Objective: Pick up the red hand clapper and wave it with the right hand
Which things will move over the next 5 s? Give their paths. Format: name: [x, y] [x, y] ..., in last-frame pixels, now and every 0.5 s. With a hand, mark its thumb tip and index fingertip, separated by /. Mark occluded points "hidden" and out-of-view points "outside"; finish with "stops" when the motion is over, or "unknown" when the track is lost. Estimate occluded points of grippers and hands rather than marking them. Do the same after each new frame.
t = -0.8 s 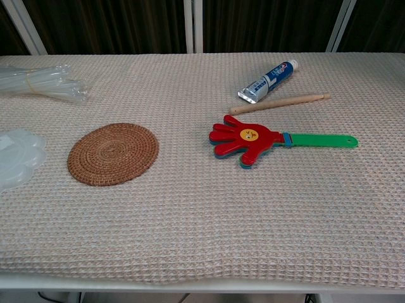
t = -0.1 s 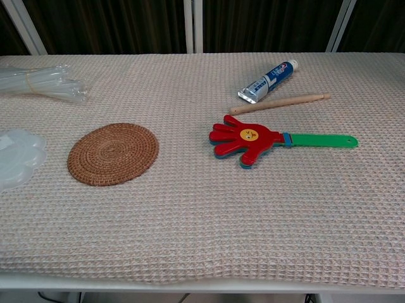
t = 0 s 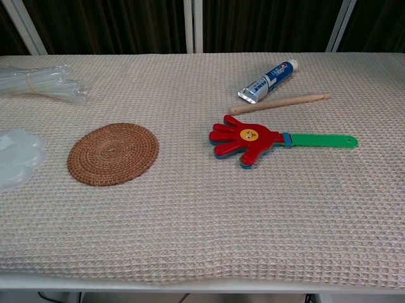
red hand clapper with green handle: [273, 140] [273, 140] [273, 140] [273, 140] [273, 140] [272, 137] [266, 127] [259, 115] [259, 104] [265, 91] [269, 78]
five-fingered robot hand: outside [369, 147]/[332, 90] [304, 147]/[280, 106] [294, 150]/[275, 117] [286, 152]/[275, 131] [284, 146]/[275, 129] [278, 135]/[270, 121] [270, 124]/[264, 109] [268, 113]/[265, 98] [272, 102]/[274, 85] [278, 92]/[279, 73]

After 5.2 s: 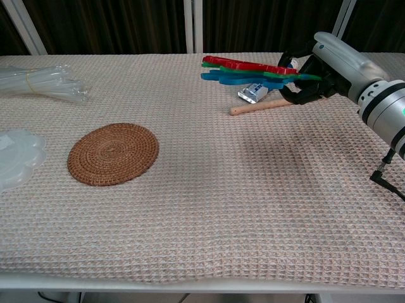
red hand clapper with green handle: [271, 73] [347, 1] [332, 8] [323, 15] [356, 3] [316, 18] [311, 40] [348, 13] [328, 37] [310, 64] [291, 102]
five-fingered robot hand: [281, 88]/[280, 69] [327, 33]/[311, 13] [305, 27]/[310, 14] [304, 37]/[310, 20] [330, 23]/[321, 11] [309, 36]/[316, 17] [308, 58]/[306, 28] [330, 32]/[321, 17] [325, 54]/[317, 29] [312, 79]/[304, 53] [292, 115]/[285, 93]

